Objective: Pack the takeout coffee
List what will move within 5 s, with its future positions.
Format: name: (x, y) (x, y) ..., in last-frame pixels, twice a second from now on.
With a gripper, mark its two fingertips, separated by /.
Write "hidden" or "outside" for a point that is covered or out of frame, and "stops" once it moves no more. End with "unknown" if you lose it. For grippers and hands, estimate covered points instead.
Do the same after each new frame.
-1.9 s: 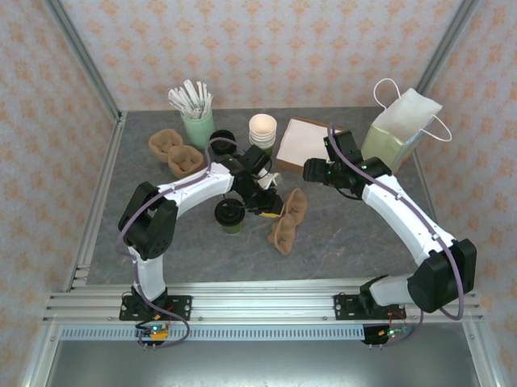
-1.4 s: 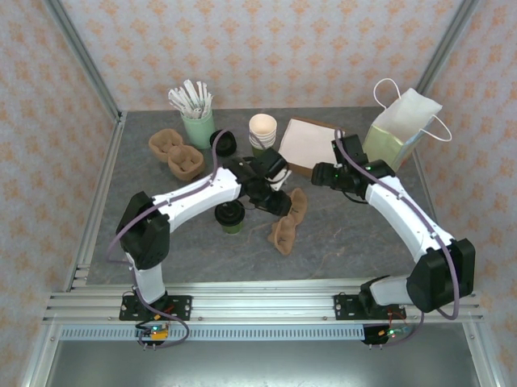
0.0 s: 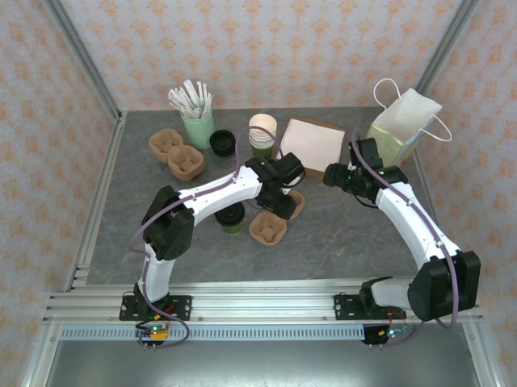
brown pulp cup carrier: (277, 217) (277, 217) (277, 217) (278, 218) (278, 218) (278, 217) (277, 216) (281, 198) (288, 173) (289, 168) (288, 168)
robot's left gripper: (272, 206)/(286, 213) (270, 214)/(283, 221) (272, 213)/(283, 219) (273, 213)/(284, 220) (273, 212)/(284, 219) (273, 214)/(283, 219) (274, 212)/(282, 217) (277, 199)/(285, 203) (284, 166)/(293, 169) stops
robot's right gripper: (330, 177)/(352, 184) (332, 176)/(354, 183) (332, 177)/(353, 184) (331, 178)/(353, 184) (331, 179)/(352, 185) (330, 179)/(352, 185) (330, 179)/(352, 185) (334, 164)/(357, 171) (397, 107)/(423, 120) (414, 121)/(435, 134) (419, 131)/(425, 135)

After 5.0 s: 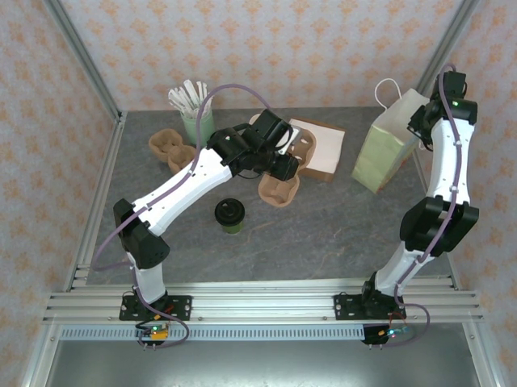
brown pulp cup carrier: (288, 168) (284, 165) (251, 147) (233, 139) (218, 134) (238, 138) (279, 145) (292, 153) (288, 159) (287, 164) (282, 178)
green paper bag with white handles: (395, 140) (401, 158) (366, 167) (313, 181) (288, 185) (283, 186) (283, 187) (284, 188) (284, 188) (283, 189) (279, 194)
robot's left gripper: (284, 164)/(292, 168) (279, 162)/(288, 166) (245, 144)/(255, 146) (226, 135)/(236, 137) (208, 133)/(219, 135) (223, 135)/(234, 137) (282, 141)/(292, 144) (283, 149)/(292, 153) (284, 156)/(292, 159) (283, 159)/(291, 162) (279, 172)/(286, 175)
robot's right gripper: (419, 131)/(424, 135) (423, 151)/(423, 152) (391, 171)/(391, 171) (339, 180)/(339, 180) (313, 180)/(313, 180) (300, 178)/(310, 182) (346, 149)/(365, 157) (349, 154)/(369, 160) (343, 156)/(363, 162) (342, 158)/(361, 163) (339, 158)/(359, 163)

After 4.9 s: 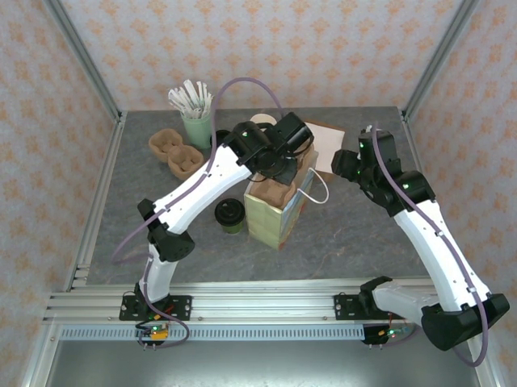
brown pulp cup carrier: (283, 176) (279, 186) (278, 191) (278, 193) (278, 193) (277, 193) (274, 196) (274, 198) (274, 196) (272, 200) (274, 196)
green paper bag with white handles: (279, 193) (277, 198) (275, 201) (275, 202) (275, 202) (274, 203) (272, 205) (272, 205) (270, 209) stops
robot's left gripper: (279, 169)/(286, 172) (276, 179)/(283, 182) (275, 183)/(282, 186) (274, 187)/(280, 190) (274, 187)/(281, 190) (273, 187)/(280, 190) (272, 191)/(278, 194) (271, 192)/(277, 195) (271, 192)/(277, 195) (269, 195)/(275, 198) (272, 190)/(278, 193)
robot's right gripper: (340, 159)/(360, 164) (338, 157)/(358, 162) (337, 160)/(357, 164) (336, 161)/(356, 166) (336, 161)/(355, 166) (335, 162)/(354, 166) (334, 162)/(353, 166) (332, 164)/(352, 168) stops

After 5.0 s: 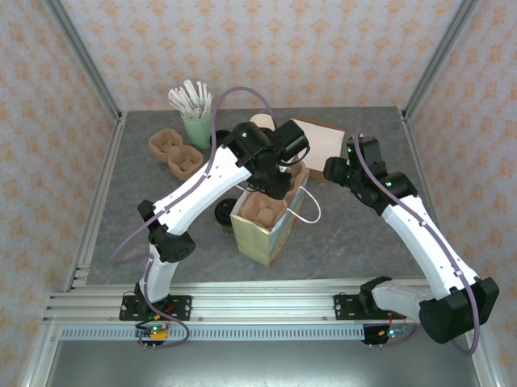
brown pulp cup carrier: (274, 195) (269, 206) (265, 209) (264, 210) (262, 210) (261, 210) (260, 211) (259, 213) (259, 215) stops
green paper bag with white handles: (268, 212) (267, 213) (267, 213) (264, 217) (261, 221) (257, 226) stops
robot's left gripper: (272, 190)/(278, 193) (265, 203)/(271, 206) (263, 206)/(269, 209) (263, 206)/(269, 208) (262, 203)/(268, 206) (259, 204)/(265, 207) (256, 210)/(262, 213) (256, 209)/(262, 212) (256, 209)/(262, 212) (255, 213)/(261, 216) (258, 215)/(264, 218)
robot's right gripper: (331, 166)/(350, 170) (329, 166)/(348, 170) (329, 166)/(348, 170) (329, 166)/(348, 170) (324, 163)/(343, 166) (320, 164)/(338, 167) (299, 174)/(311, 175) (288, 178)/(298, 178) (292, 176)/(301, 176) (295, 175)/(304, 175) (296, 173)/(309, 173)

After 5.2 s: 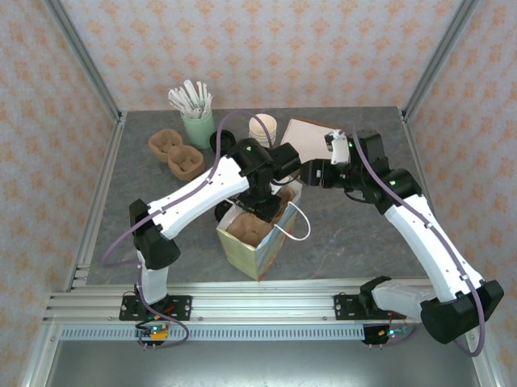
brown pulp cup carrier: (261, 219) (273, 214) (276, 217) (275, 218) (273, 220) (272, 222) (273, 227) (271, 230) (272, 229) stops
green paper bag with white handles: (258, 227) (270, 219) (275, 218) (273, 219) (272, 220) (272, 220) (273, 217) (272, 217) (273, 215) stops
robot's left gripper: (259, 215)/(265, 218) (270, 211)/(276, 214) (275, 215)/(281, 218) (275, 217)/(280, 220) (275, 219)/(280, 223) (268, 226)/(273, 230) (267, 231)/(274, 236) (267, 229)/(276, 235) (267, 228)/(278, 235) (265, 221)/(281, 231) (267, 208)/(286, 219)
robot's right gripper: (301, 171)/(315, 171) (332, 162)/(350, 166) (335, 162)/(353, 165) (335, 162)/(352, 166) (334, 163)/(352, 167) (332, 164)/(349, 167) stops

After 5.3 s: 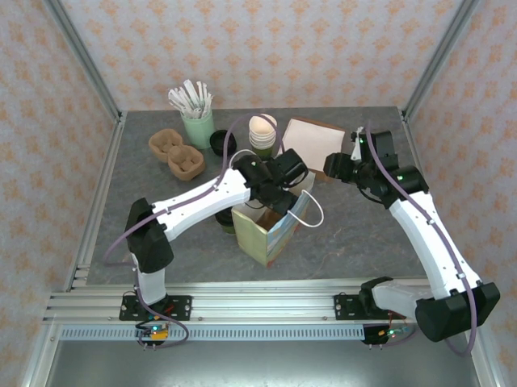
brown pulp cup carrier: (273, 224) (273, 223) (273, 223) (275, 218) (278, 210) stops
green paper bag with white handles: (272, 212) (272, 212) (272, 212) (275, 206) (279, 197) stops
robot's left gripper: (270, 197)/(290, 208) (272, 172)/(293, 184) (253, 157)/(275, 166) (209, 157)/(232, 161) (200, 180)/(222, 182) (205, 198)/(229, 202) (215, 206)/(240, 211) stops
robot's right gripper: (329, 164)/(346, 168) (328, 157)/(345, 159) (299, 165)/(319, 162) (294, 163)/(311, 159) (296, 151)/(313, 147) (300, 146)/(320, 142) (300, 149)/(321, 145) (300, 152)/(320, 148) stops

